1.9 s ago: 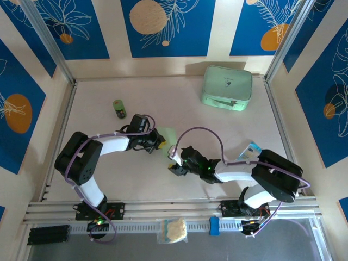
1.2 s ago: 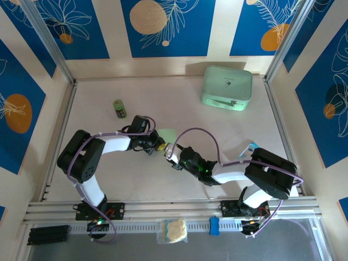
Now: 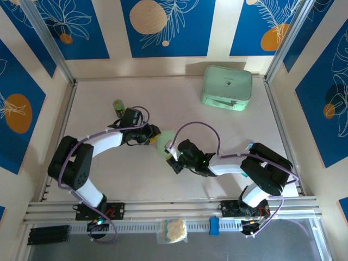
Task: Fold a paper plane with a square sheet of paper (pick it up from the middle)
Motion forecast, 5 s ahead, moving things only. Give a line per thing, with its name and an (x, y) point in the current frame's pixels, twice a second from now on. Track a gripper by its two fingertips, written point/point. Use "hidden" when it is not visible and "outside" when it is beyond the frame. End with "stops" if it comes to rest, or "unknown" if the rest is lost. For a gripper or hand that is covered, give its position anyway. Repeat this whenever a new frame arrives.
robot's left gripper: (157, 138)/(161, 134) (163, 142)/(166, 140) (163, 143)/(165, 142) (164, 143)/(165, 143) (164, 142)/(166, 142) (164, 140)/(167, 138) (164, 144)/(166, 143) (168, 148)/(169, 147) (168, 150)/(169, 149) stops
robot's right gripper: (169, 158)/(169, 158) (169, 159)/(169, 159) (172, 154)/(172, 154) (174, 151)/(174, 151) (176, 152)/(176, 152) (177, 153)/(177, 153) (176, 153)/(176, 153) (176, 152)/(176, 152) (176, 152)/(176, 152) (176, 152)/(176, 152) (175, 150)/(180, 149)

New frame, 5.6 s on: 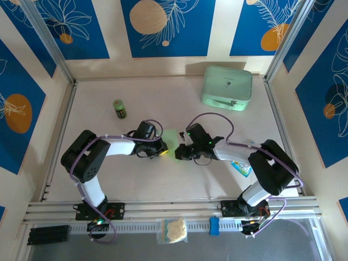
robot's left gripper: (167, 151)/(167, 151) (166, 151)/(167, 151) (166, 151)/(167, 151) (166, 151)/(167, 151) (167, 151)/(168, 150) (167, 151)/(168, 150) (167, 150)/(169, 149) (170, 155)/(171, 154) (171, 155)/(171, 155) (167, 152)/(167, 152) (154, 143)/(155, 142)
robot's right gripper: (176, 155)/(177, 155) (171, 157)/(172, 157) (173, 158)/(174, 158) (174, 158)/(174, 158) (180, 165)/(180, 165) (176, 158)/(176, 158) stops

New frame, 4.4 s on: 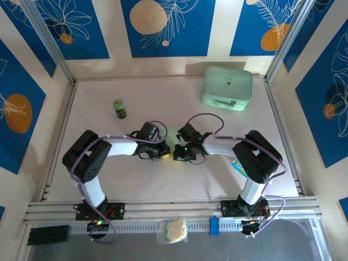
robot's left gripper: (168, 153)/(169, 153) (156, 144)/(156, 144) (160, 138)/(161, 138) (165, 148)/(165, 147) (164, 148)/(164, 148) (164, 148)/(165, 147) (157, 141)/(164, 137) (156, 148)/(163, 143) (159, 149)/(164, 145) (161, 147)/(165, 144) (161, 146)/(165, 143)
robot's right gripper: (177, 159)/(177, 159) (177, 158)/(177, 158) (177, 158)/(177, 158) (179, 159)/(179, 159) (175, 157)/(175, 157) (188, 162)/(188, 162) (179, 145)/(182, 145) (176, 146)/(180, 147) (178, 149)/(180, 149) stops

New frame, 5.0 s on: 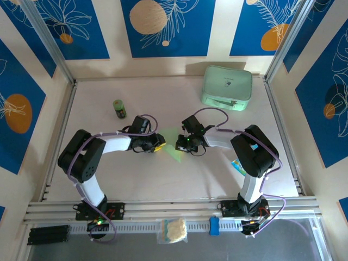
robot's left gripper: (161, 146)/(165, 143) (163, 143)/(166, 141) (163, 143)/(165, 141) (164, 140)/(164, 140) (162, 141)/(162, 141) (162, 142)/(162, 141) (157, 142)/(160, 139) (151, 144)/(153, 142) (158, 147)/(158, 146) stops
robot's right gripper: (178, 148)/(180, 149) (178, 148)/(180, 148) (179, 147)/(180, 147) (178, 146)/(180, 146) (175, 144)/(182, 141) (171, 153)/(175, 150) (172, 152)/(173, 151) (174, 152)/(175, 151) stops

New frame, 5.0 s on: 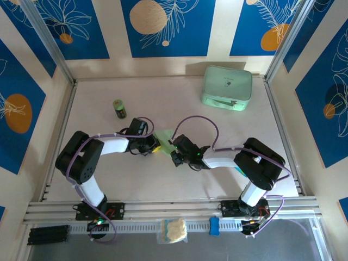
robot's left gripper: (159, 148)/(160, 147) (156, 146)/(158, 143) (160, 146)/(162, 145) (161, 149)/(162, 147) (160, 150)/(162, 149) (160, 150)/(162, 149) (160, 150)/(162, 149) (159, 150)/(161, 149) (161, 145)/(163, 143) (166, 145)/(168, 144) (169, 146)/(171, 144)

